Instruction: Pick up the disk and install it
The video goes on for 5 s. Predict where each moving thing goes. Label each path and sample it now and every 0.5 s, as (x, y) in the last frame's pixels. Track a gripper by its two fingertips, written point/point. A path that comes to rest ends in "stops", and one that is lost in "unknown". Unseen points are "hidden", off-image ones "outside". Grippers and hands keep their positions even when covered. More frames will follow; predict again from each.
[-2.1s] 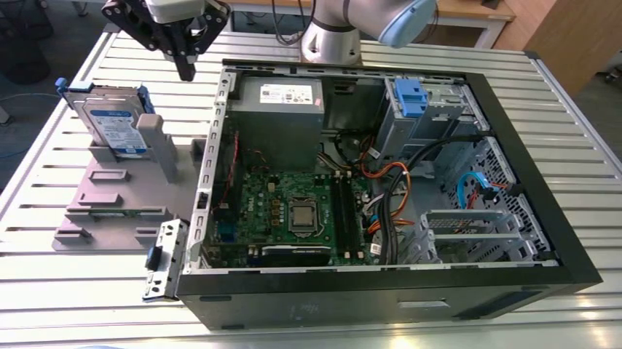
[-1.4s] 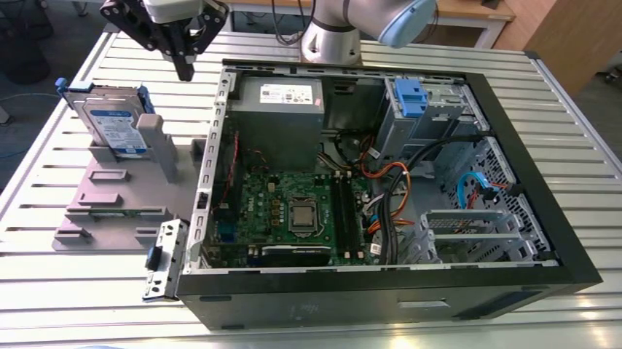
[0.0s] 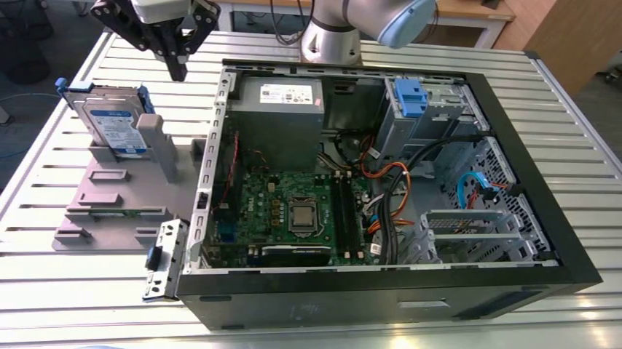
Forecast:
gripper: (183, 77)/(182, 77) (181, 77)/(181, 77) (180, 77)/(180, 77) (179, 77)/(179, 77) (178, 77)/(178, 77) (177, 77)/(177, 77) (177, 77)/(176, 77) (176, 77)/(175, 77) (175, 77)/(174, 77) (174, 77)/(173, 77) (165, 77)/(164, 77)

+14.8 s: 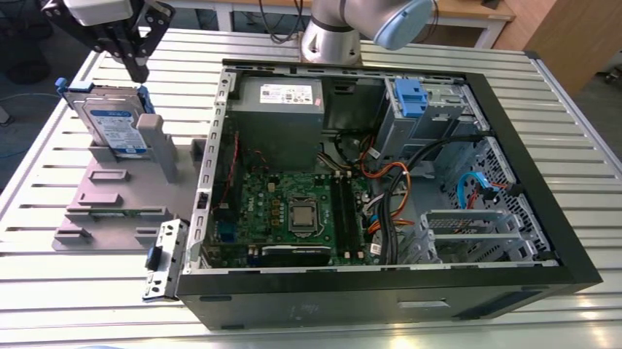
gripper: (144, 79)/(144, 79) (143, 79)/(143, 79) (142, 79)/(142, 79) (141, 79)/(140, 79) (140, 79)/(140, 79) (139, 79)/(138, 79) (138, 79)/(137, 79) (137, 79)/(137, 79) (136, 79)/(135, 79) (133, 79)/(133, 79) (130, 80)/(130, 80)

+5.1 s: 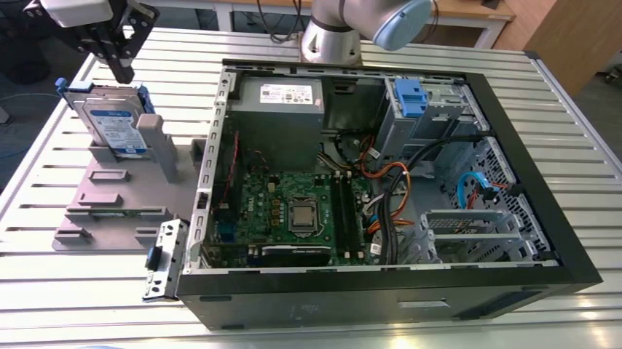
gripper: (129, 80)/(128, 80) (124, 82)/(124, 82) (122, 82)/(121, 82) (119, 82)/(119, 82) (116, 82)/(116, 82) (114, 82)/(113, 82) (112, 82)/(112, 82) stops

